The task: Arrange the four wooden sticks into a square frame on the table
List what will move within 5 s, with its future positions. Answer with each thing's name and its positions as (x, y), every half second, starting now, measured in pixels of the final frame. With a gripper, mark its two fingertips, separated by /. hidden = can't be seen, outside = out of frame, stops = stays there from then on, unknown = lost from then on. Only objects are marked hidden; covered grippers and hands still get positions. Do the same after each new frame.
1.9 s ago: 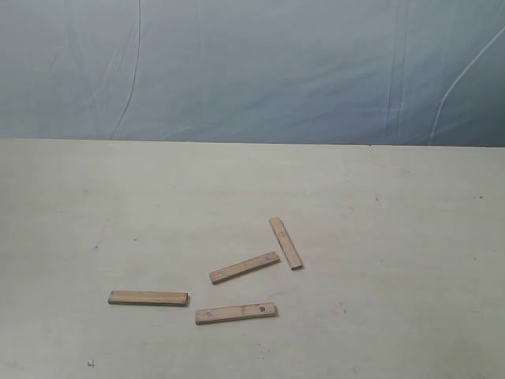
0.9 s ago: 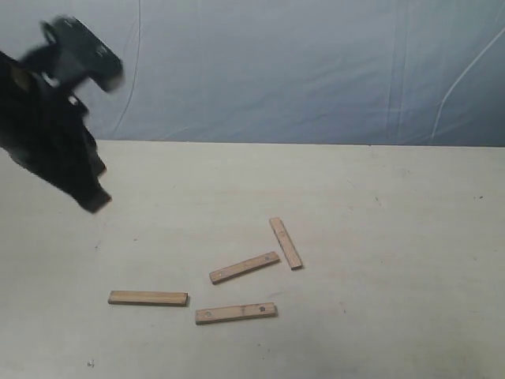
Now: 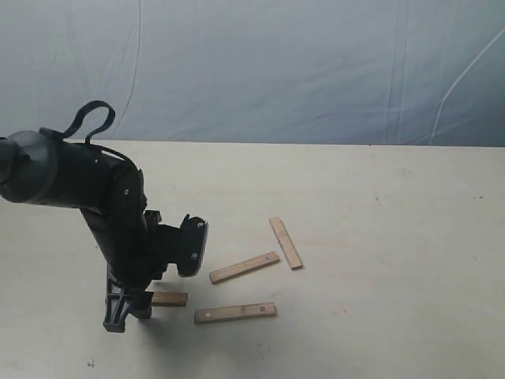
darker plain wooden stick: (148, 298) (163, 323) (184, 338) (202, 341) (187, 306) (169, 255) (167, 240) (172, 242) stops
wooden stick with two magnets: (236, 313) (236, 313) (236, 313) (236, 313) (221, 271) (200, 227) (195, 219) (200, 225) stops
robot's left gripper: (157, 278)/(146, 316) (157, 283)/(164, 296) (198, 330)/(215, 333) (201, 329)/(219, 329) (200, 336)/(218, 334) (143, 234)/(160, 234) (167, 238)/(181, 239) (162, 218)/(174, 218) (69, 168)/(69, 168) outside outside

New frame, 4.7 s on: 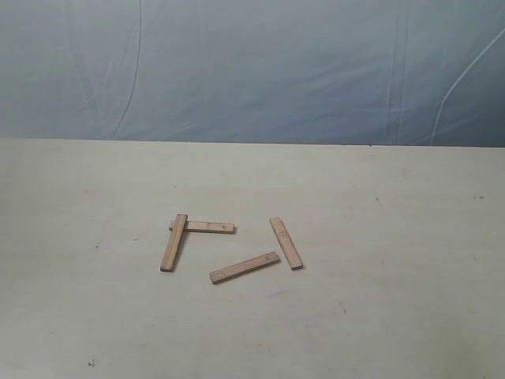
wooden stick with two magnets: (245, 268) (245, 268) (245, 268) (245, 268) (245, 268) (244, 270) (242, 274) (240, 278) (198, 310) (196, 322) (196, 322)
robot's right gripper: outside outside outside (458, 122)/(458, 122) (287, 230)/(296, 213) (240, 275)/(242, 244) (233, 284)/(235, 262) (228, 286)/(229, 274) (181, 317)/(184, 304) (178, 334)/(183, 314) (227, 230)/(245, 213)

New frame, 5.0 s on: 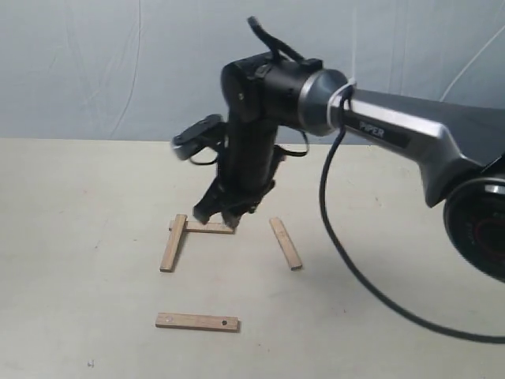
darker plain wooden stick: (174, 242) (174, 242) (174, 242) (174, 240) (174, 236) (170, 275) (172, 290) (194, 276) (237, 247) (224, 243) (222, 244)
wooden stick with two magnets: (202, 227) (202, 227) (202, 227) (202, 225) (203, 222) (202, 254) (205, 272) (225, 256) (262, 228) (247, 223) (244, 226)
wooden stick with two magnets: (196, 322) (196, 322) (196, 322) (196, 322) (196, 322) (196, 322) (195, 313) (219, 298) (263, 267) (249, 263) (249, 265)
pale plain wooden stick: (286, 243) (285, 244) (252, 244) (229, 242) (228, 241) (229, 274) (232, 292) (253, 276) (293, 243) (280, 240) (276, 242)
robot's left gripper: outside outside outside outside outside outside outside outside outside (157, 267)/(157, 267) (207, 265)/(207, 265)
robot's right gripper: (227, 230)/(245, 213) (269, 245)/(295, 232) (260, 233)/(273, 231) (212, 232)/(227, 233) (217, 240)/(231, 241) (226, 261)/(241, 258) (219, 283)/(235, 282) (249, 262)/(265, 259) (280, 234)/(295, 231) (268, 234)/(283, 231) (265, 236)/(280, 233)

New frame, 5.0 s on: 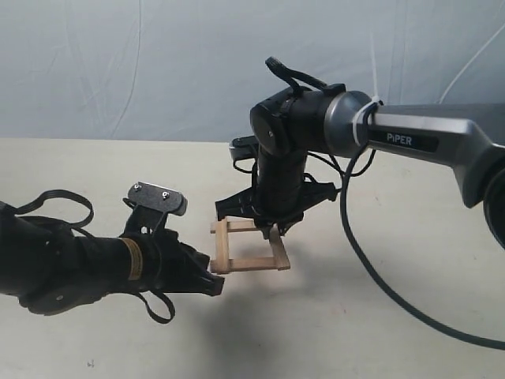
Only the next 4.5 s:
darker plain wooden stick: (222, 244) (228, 243) (234, 242) stops
wooden stick with two magnets: (244, 226) (249, 226) (255, 226) stops
wooden stick with two magnets: (249, 265) (255, 263) (260, 261) stops
robot's left gripper: (207, 265)/(207, 265) (181, 264)/(181, 264) (105, 234)/(105, 234) (6, 199)/(6, 199) outside outside outside outside outside outside
robot's right gripper: (265, 236)/(280, 233) (264, 234)/(279, 232) (276, 237)/(289, 236) (290, 217)/(299, 217) (402, 208)/(402, 208) outside outside outside outside outside

